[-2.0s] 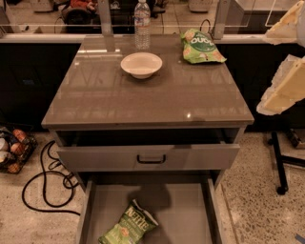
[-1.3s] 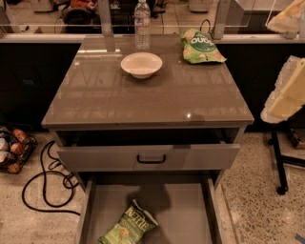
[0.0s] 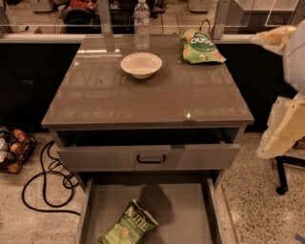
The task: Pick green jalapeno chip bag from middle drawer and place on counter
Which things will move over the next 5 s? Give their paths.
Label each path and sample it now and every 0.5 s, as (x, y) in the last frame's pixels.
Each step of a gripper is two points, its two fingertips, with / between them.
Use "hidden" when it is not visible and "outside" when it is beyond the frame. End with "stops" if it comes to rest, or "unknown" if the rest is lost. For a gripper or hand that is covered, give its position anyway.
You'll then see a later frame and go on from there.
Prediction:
robot gripper: (252, 39)/(260, 154) (217, 83)/(235, 185) (190, 117)/(210, 207) (175, 137)/(192, 220) (173, 141)/(190, 224) (167, 162)/(186, 239) (155, 180)/(175, 242) (142, 192)/(160, 242) (139, 191)/(156, 242) (136, 190)/(152, 242) (133, 191)/(149, 242)

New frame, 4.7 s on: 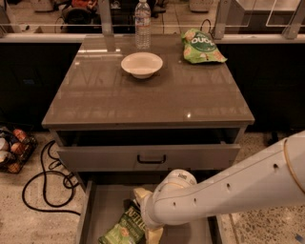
green Kettle jalapeno chip bag: (129, 226) (129, 226) (129, 226) (129, 226) (129, 226) (128, 227) (128, 228) (127, 229) (127, 229) (125, 227) (125, 221)
robot gripper: (134, 190)/(150, 242) (132, 192)/(148, 242) (127, 195)/(144, 242) (120, 201)/(140, 242) (113, 214)/(138, 242) (109, 224)/(134, 242) (111, 230)/(129, 242) (115, 234)/(125, 242) (116, 235)/(124, 242) (113, 232)/(122, 242) (110, 225)/(119, 238)

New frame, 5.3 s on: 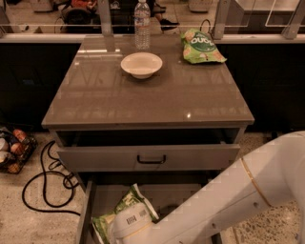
green Kettle jalapeno chip bag: (124, 216) (135, 205) (146, 200) (152, 199) (151, 202) (148, 200) (143, 192) (137, 171) (135, 162) (134, 154) (143, 135)
robot gripper: (108, 219)/(118, 234) (120, 206)/(129, 223) (132, 199)/(141, 218) (138, 197)/(145, 217) (135, 200)/(143, 221) (128, 201)/(138, 220) (121, 194)/(131, 215) (114, 173)/(125, 194) (112, 165)/(124, 185) (110, 157)/(122, 177) (119, 137)/(130, 158)

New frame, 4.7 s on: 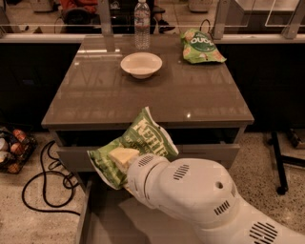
green Kettle jalapeno chip bag: (133, 151) (148, 127) (165, 100) (197, 52) (204, 37) (204, 37) (207, 46) (210, 58) (209, 72) (198, 87) (194, 90)
robot gripper: (110, 154)/(122, 174) (124, 128)/(135, 149) (142, 99)/(151, 121) (175, 43)/(180, 76) (183, 25)/(186, 62) (183, 26)/(187, 62) (189, 34)/(192, 68) (194, 47)/(197, 77) (193, 61)/(195, 90) (182, 76)/(185, 103) (179, 80)/(183, 106)

